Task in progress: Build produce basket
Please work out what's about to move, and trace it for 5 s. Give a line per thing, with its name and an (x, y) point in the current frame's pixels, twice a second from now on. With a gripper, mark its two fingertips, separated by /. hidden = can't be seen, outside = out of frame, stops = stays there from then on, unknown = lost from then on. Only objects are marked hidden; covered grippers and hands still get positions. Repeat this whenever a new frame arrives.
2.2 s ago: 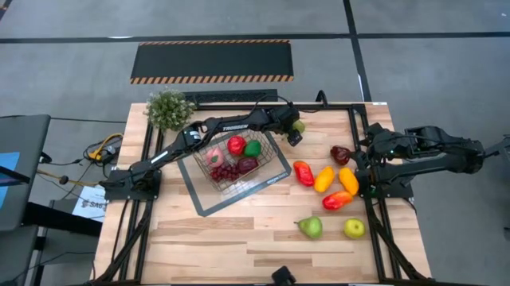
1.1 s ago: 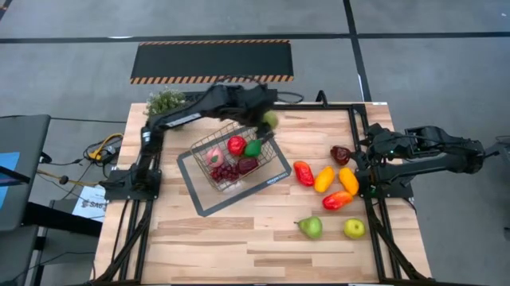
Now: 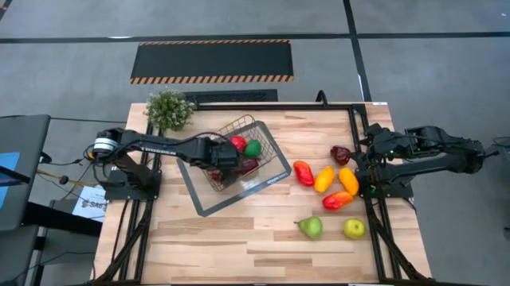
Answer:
red-orange mango: (304, 173) (304, 173) (304, 173) (304, 173) (304, 173) (304, 173) (299, 173) (289, 174) (280, 174) stops
robot's left gripper: (218, 156)/(227, 168) (225, 164)/(231, 177) (222, 164)/(231, 180) (223, 156)/(231, 175) (269, 134)/(279, 154) (311, 142)/(315, 163) (316, 159)/(313, 179) (303, 164)/(303, 183) (299, 176)/(299, 195) (287, 163)/(298, 180) (284, 162)/(297, 177)

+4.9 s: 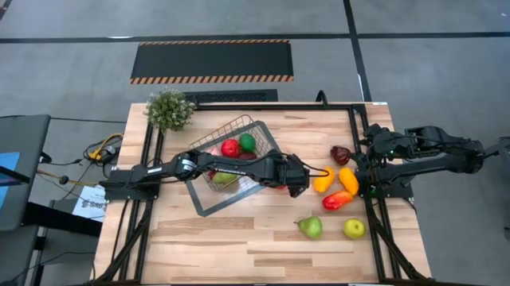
robot's left gripper: (284, 162)/(296, 177) (280, 170)/(292, 185) (275, 170)/(289, 183) (275, 176)/(284, 185) (284, 184)/(292, 192) (258, 151)/(268, 159) (245, 137)/(254, 144) (251, 148)/(259, 156) (252, 149)/(260, 158) (251, 144)/(262, 159) (287, 142)/(299, 159)

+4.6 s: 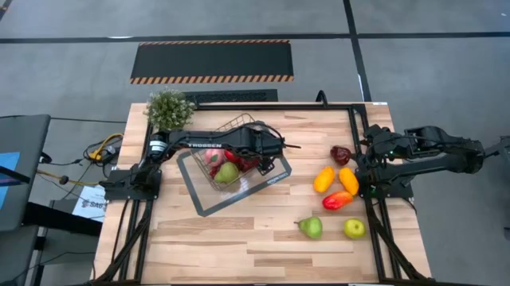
yellow mango: (324, 179) (324, 179) (324, 179) (324, 179) (324, 179) (324, 179) (318, 184) (312, 190) stops
dark red apple: (340, 155) (340, 155) (340, 155) (340, 155) (340, 155) (340, 155) (335, 163) (329, 175) (329, 178) stops
robot's left gripper: (251, 143)/(263, 159) (298, 143)/(310, 160) (318, 162)/(329, 177) (316, 175)/(327, 188) (289, 138)/(301, 156) (261, 116)/(276, 136) (251, 134)/(264, 156) (240, 133)/(256, 153) (238, 125)/(255, 144) stops
robot's right gripper: (346, 156)/(358, 143) (347, 158)/(359, 147) (356, 159)/(371, 150) (353, 159)/(368, 150) (341, 147)/(359, 140) (347, 144)/(361, 138) (337, 156)/(349, 150) (315, 168)/(326, 161) (350, 175)/(363, 168) (353, 180)/(361, 175) (356, 180)/(357, 180)

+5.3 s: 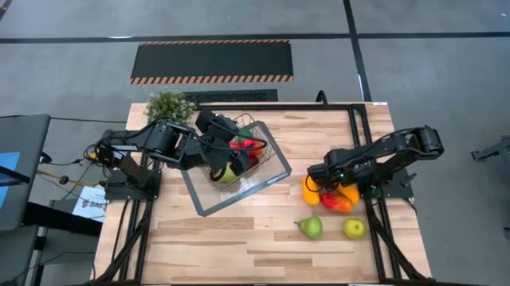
yellow mango: (310, 191) (300, 196) (290, 201) (282, 205) (278, 202) (272, 200) (274, 201) (281, 205) hidden hidden hidden
orange-yellow mango: (347, 191) (344, 194) (341, 196) (335, 199) (312, 204) (293, 211) stops
red-orange mango: (335, 203) (331, 209) (327, 215) (323, 219) stops
robot's left gripper: (237, 123)/(254, 143) (236, 124)/(251, 145) (236, 123)/(251, 145) (238, 127)/(252, 148) (238, 131)/(254, 151) (257, 154)/(270, 174) (275, 178)/(282, 198) (269, 186)/(276, 204) (266, 192)/(270, 203) (270, 186)/(274, 197) (237, 133)/(244, 145)
robot's right gripper: (352, 183)/(352, 182) (306, 191)/(306, 191) (342, 190)/(342, 190) (349, 200)/(349, 200) (320, 208)/(320, 208) (311, 207)/(312, 206) (319, 211)/(320, 210) (321, 215)/(322, 215) stops

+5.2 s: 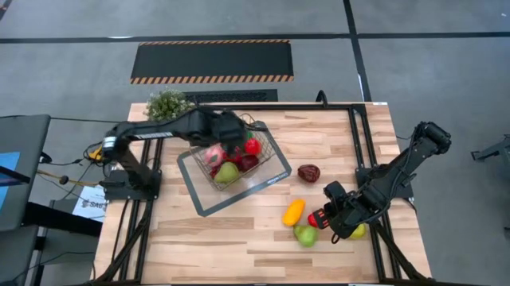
yellow mango: hidden (218, 153) (218, 159) (216, 161) (215, 163) (214, 164) hidden hidden hidden (215, 163) (215, 163)
dark red apple: (308, 173) (308, 173) (308, 173) (308, 173) (308, 173) (305, 174) (290, 180) (279, 187) (273, 195) (262, 210) (256, 222)
robot's left gripper: (223, 125)/(231, 135) (214, 148)/(221, 157) (214, 155)/(221, 164) (211, 155)/(222, 169) (221, 140)/(233, 154) (227, 158)/(238, 174) (230, 160)/(243, 175) (246, 166)/(259, 178) (244, 185)/(256, 197) (241, 184)/(253, 197) (253, 203)/(259, 223)
robot's right gripper: (322, 213)/(323, 213) (322, 213)/(323, 213) (322, 213)/(323, 213) (318, 206)/(321, 204) (328, 163)/(331, 161) (318, 166)/(321, 164) (287, 195)/(289, 193) (301, 170)/(304, 169) (281, 175)/(282, 174) (274, 194)/(274, 194) (296, 188)/(296, 188)

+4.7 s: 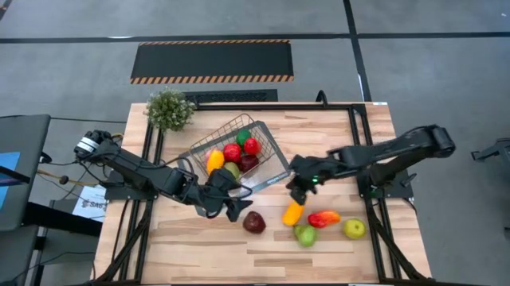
dark red apple: (254, 222) (258, 222) (271, 224) (277, 224) (278, 224) (278, 223) hidden hidden (257, 180) (248, 163) (246, 161)
robot's left gripper: (242, 185)/(253, 201) (258, 213)/(259, 234) (268, 216)/(267, 237) (266, 212)/(273, 230) (272, 211)/(281, 229) (278, 210)/(288, 227) (274, 213)/(285, 229) (269, 215)/(278, 228) (260, 183)/(270, 197) (252, 137)/(264, 149) (250, 142)/(262, 153)
robot's right gripper: (284, 188)/(284, 187) (302, 191)/(303, 190) (305, 201)/(305, 200) (305, 213)/(306, 212) (303, 214)/(304, 214) (303, 214)/(304, 214) (304, 214)/(304, 214) (304, 215)/(305, 215) (307, 219)/(307, 219) (307, 218)/(307, 218) (307, 213)/(307, 213)

